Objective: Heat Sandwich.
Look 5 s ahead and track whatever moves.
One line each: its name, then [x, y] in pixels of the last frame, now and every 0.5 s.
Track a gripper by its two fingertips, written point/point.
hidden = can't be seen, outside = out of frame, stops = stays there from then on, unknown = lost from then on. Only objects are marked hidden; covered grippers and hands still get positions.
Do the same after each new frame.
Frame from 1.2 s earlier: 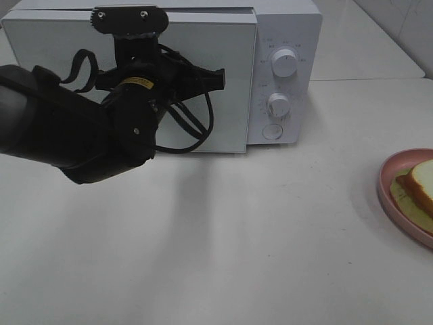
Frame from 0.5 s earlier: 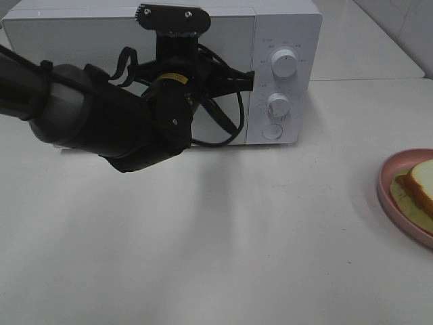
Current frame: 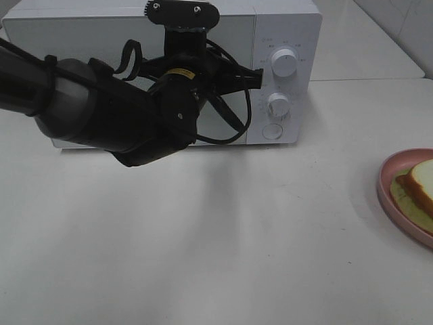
black robot gripper: [192, 91]/[200, 91] [207, 81]/[215, 81] [238, 187]/[254, 176] [107, 193]/[122, 180] outside outside outside outside outside outside outside

